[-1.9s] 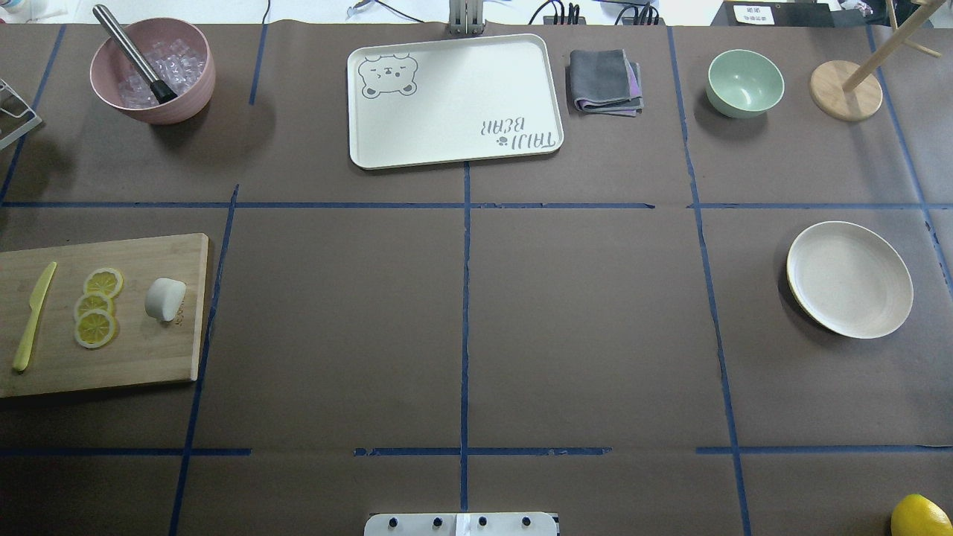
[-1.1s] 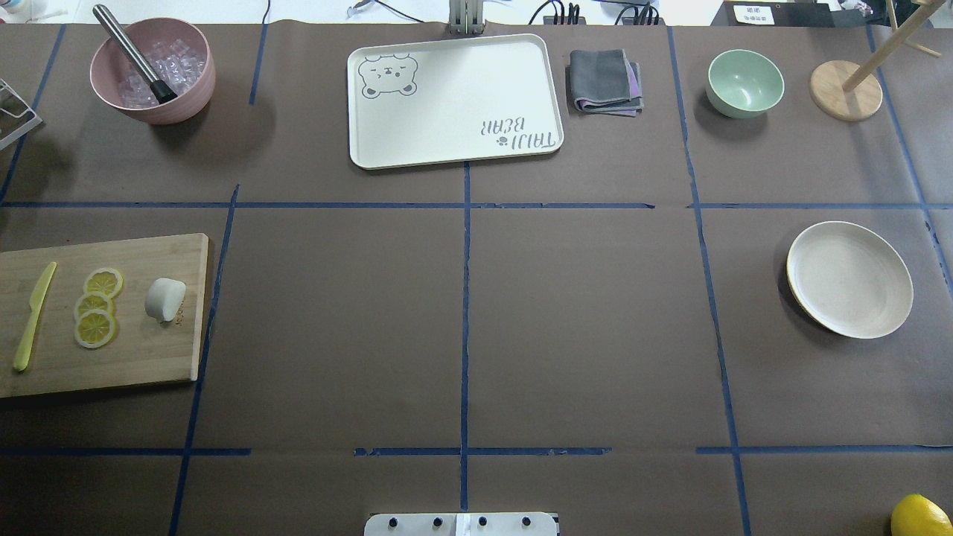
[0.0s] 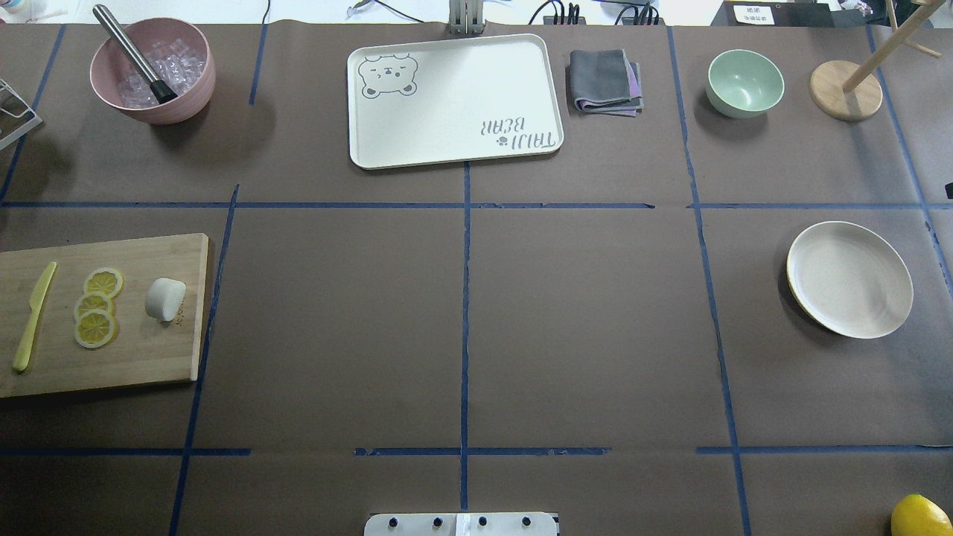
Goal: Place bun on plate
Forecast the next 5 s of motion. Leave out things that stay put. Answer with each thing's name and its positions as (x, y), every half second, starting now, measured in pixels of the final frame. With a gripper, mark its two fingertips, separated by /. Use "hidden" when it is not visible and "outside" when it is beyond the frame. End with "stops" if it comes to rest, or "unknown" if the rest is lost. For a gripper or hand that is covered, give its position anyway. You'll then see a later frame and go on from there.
cream round plate: (849, 278) (849, 278) (849, 278) (847, 277) (819, 259) (753, 217) (666, 191) (498, 232) (451, 274) stops
robot's right gripper: (949, 193)/outside (884, 240)/(934, 243) (884, 269)/(933, 271) (882, 271)/(912, 272) (885, 273)/(889, 273) (853, 233)/(855, 234) (718, 194)/(720, 195) (556, 248)/(558, 249) (509, 287)/(511, 288) (514, 290)/(516, 290) (510, 272)/(543, 284)

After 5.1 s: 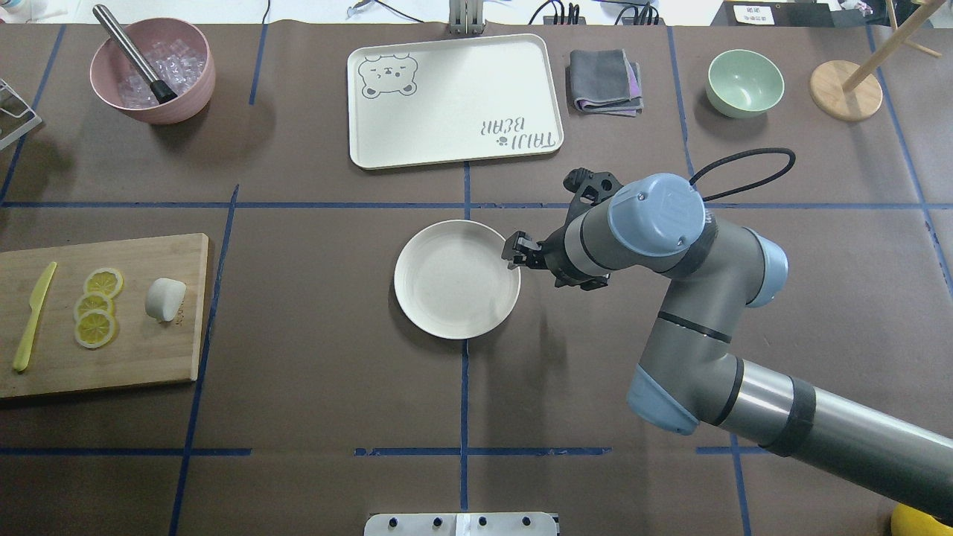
white bun: (165, 299) (165, 299) (165, 299) (165, 299) (165, 299) (166, 300) (171, 297) (180, 290) (271, 261) (395, 250) (453, 266)
robot's left gripper: outside outside/(26, 223) (83, 281)/(145, 279) (133, 300)/(191, 298) (136, 302)/(192, 301) (144, 303)/(188, 302) (158, 303)/(176, 303) (171, 296)/(184, 295) (262, 255)/(276, 254) (390, 250)/(404, 247) (450, 272)/(463, 269)
robot's right gripper: (515, 262)/(557, 278) (573, 224)/(631, 234) (684, 173)/(748, 177) (790, 163)/(854, 159) (822, 162)/(887, 157) (827, 157)/(892, 153) (829, 155)/(894, 151) (842, 148)/(908, 147) (898, 156)/outside outside outside

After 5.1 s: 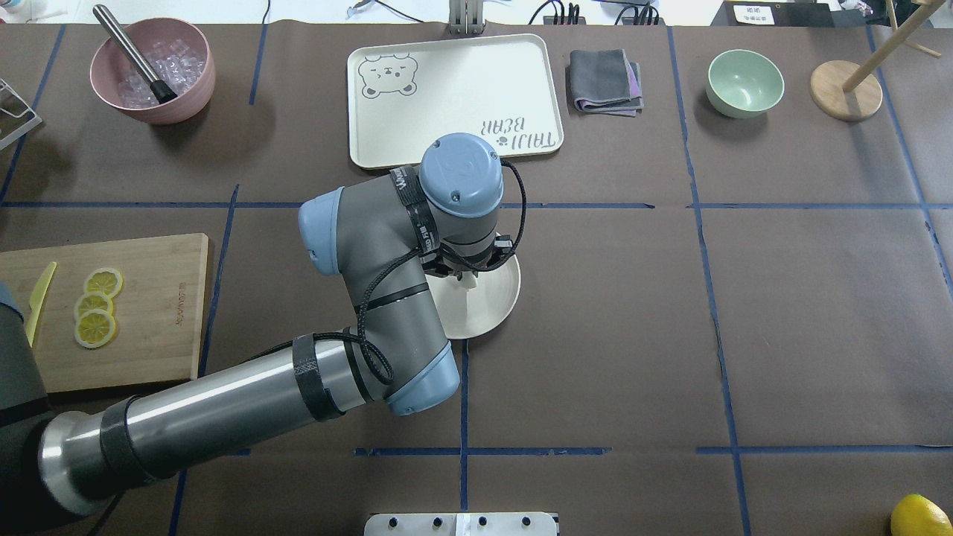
robot's left gripper: (457, 274)/(470, 271) (455, 278)/(467, 276) (436, 277)/(474, 271) (381, 236)/(442, 231) (190, 187)/(258, 195) outside outside outside outside outside outside

